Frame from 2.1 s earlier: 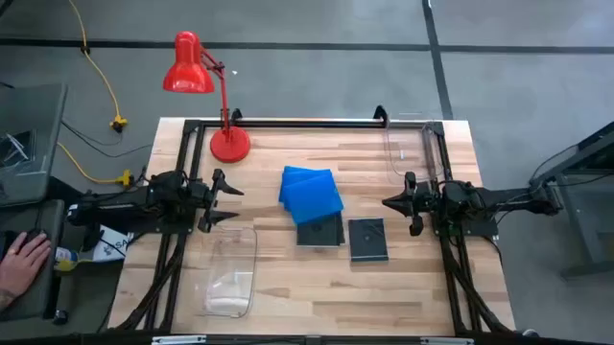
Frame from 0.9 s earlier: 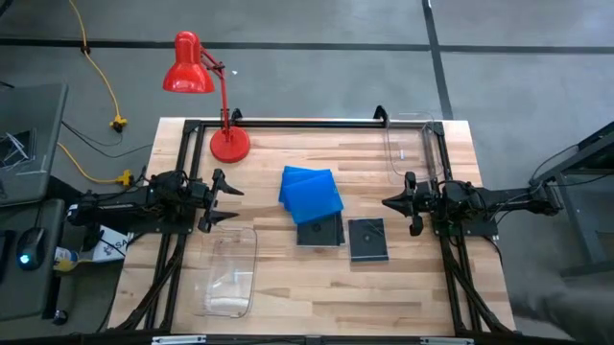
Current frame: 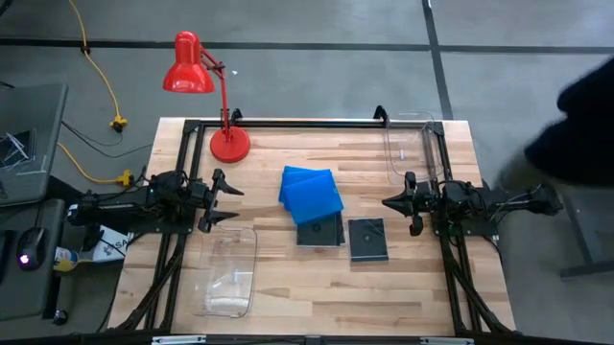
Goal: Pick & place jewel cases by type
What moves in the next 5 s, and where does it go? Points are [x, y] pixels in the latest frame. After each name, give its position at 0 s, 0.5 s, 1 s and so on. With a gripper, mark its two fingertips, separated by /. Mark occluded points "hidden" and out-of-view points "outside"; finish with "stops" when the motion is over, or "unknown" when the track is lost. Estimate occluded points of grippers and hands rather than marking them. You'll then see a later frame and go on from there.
robot's left gripper: [245, 197]/[240, 216] [245, 192]/[242, 212] [244, 181]/[244, 199] [237, 168]/[238, 186] [222, 153]/[225, 172] [222, 143]/[224, 166] [244, 144]/[245, 169] [279, 168]/[276, 188] [308, 209]/[301, 228] [317, 239]/[313, 258] [316, 233]/[321, 251]
robot's right gripper: [382, 202]/[382, 202] [382, 202]/[382, 202] [382, 202]/[382, 202] [382, 202]/[382, 202] [383, 193]/[383, 193] [397, 175]/[397, 175] [417, 154]/[417, 154] [425, 150]/[425, 150] [433, 167]/[433, 166] [430, 189]/[430, 189] [418, 215]/[418, 215]

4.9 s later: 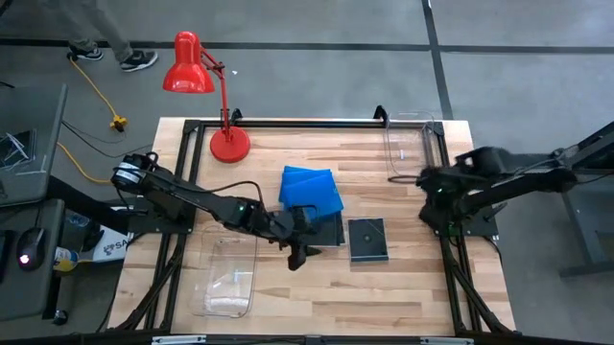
robot's left gripper: [317, 233]/[321, 251] [321, 246]/[328, 261] [329, 236]/[339, 246] [343, 240]/[353, 250] [340, 245]/[352, 251] [344, 253]/[356, 258] [342, 256]/[356, 258] [349, 260]/[362, 261] [352, 250]/[365, 251] [351, 246]/[365, 247] [351, 245]/[365, 246]
robot's right gripper: [425, 210]/[425, 210] [407, 224]/[407, 224] [392, 230]/[392, 230] [394, 237]/[394, 237] [393, 238]/[393, 238] [393, 237]/[393, 237] [392, 235]/[392, 235] [390, 236]/[390, 236] [389, 238]/[389, 238] [389, 236]/[390, 236] [384, 234]/[393, 231]

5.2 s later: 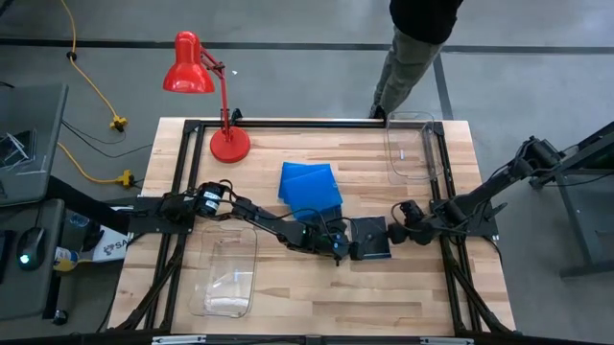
robot's right gripper: [383, 234]/[392, 232] [382, 232]/[390, 230] [382, 232]/[389, 230] [376, 229]/[382, 226] [376, 235]/[382, 231] [377, 237]/[382, 234] [377, 237]/[380, 234] [377, 236]/[379, 233] [380, 235]/[384, 232] [385, 235]/[391, 232] [379, 239]/[386, 236]

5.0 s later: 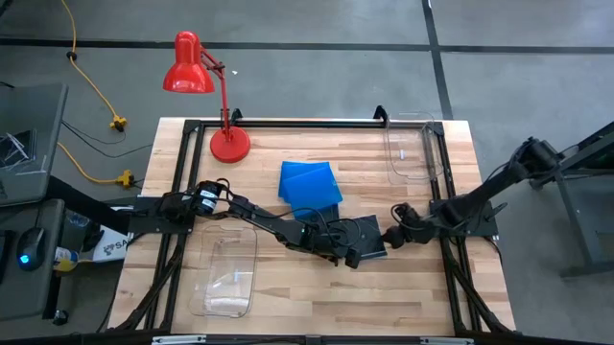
robot's left gripper: [345, 247]/[358, 252] [345, 247]/[358, 252] [344, 247]/[358, 253] [344, 247]/[358, 253] [344, 248]/[357, 253] [345, 248]/[358, 253] [347, 247]/[360, 253] [354, 241]/[367, 247] stops

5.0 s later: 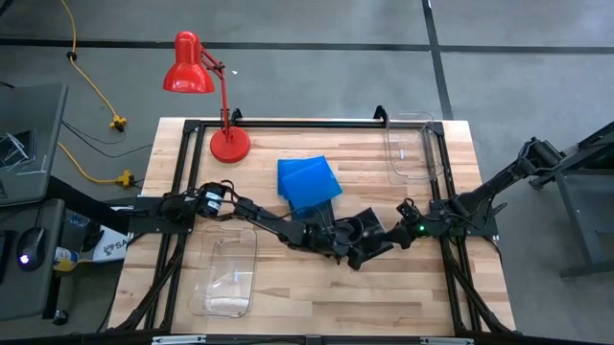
black jewel case: [366, 236] [366, 236] [366, 234] [365, 221] [366, 220] [369, 222] [372, 224] [374, 220] [377, 215] [377, 201] [363, 155]
robot's left gripper: [357, 244]/[368, 252] [357, 245]/[368, 253] [355, 242]/[365, 254] [346, 223]/[357, 238] [357, 223]/[366, 238] [369, 220]/[377, 237] [375, 228]/[377, 232] [377, 226]/[379, 230] [382, 223]/[383, 228] [387, 208]/[388, 212] [372, 162]/[373, 168]
robot's right gripper: [378, 239]/[378, 239] [378, 238]/[378, 238] [378, 238]/[378, 238] [376, 231]/[376, 231] [378, 230]/[378, 230] [381, 233]/[380, 232] [382, 234]/[382, 233] [391, 227]/[390, 225] [406, 212]/[405, 210] [422, 184]/[421, 182] [411, 191]/[411, 190]

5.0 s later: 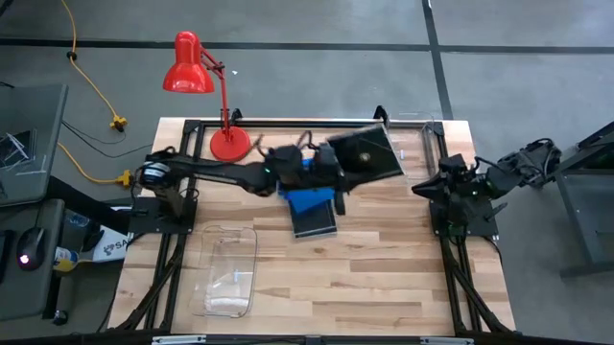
black jewel case: [366, 156] [321, 141] [265, 147] [232, 175] [221, 198] [220, 222] [219, 247] [219, 264] [220, 265] [224, 266] [235, 268]
robot's left gripper: [375, 164]/[376, 170] [331, 148]/[332, 154] [275, 154]/[276, 160] [241, 182]/[242, 189] [225, 210]/[226, 215] [212, 235]/[214, 240] [215, 268]/[218, 271] [218, 276]/[221, 280] [219, 275]/[222, 278] [227, 273]/[230, 275] [241, 277]/[245, 279]

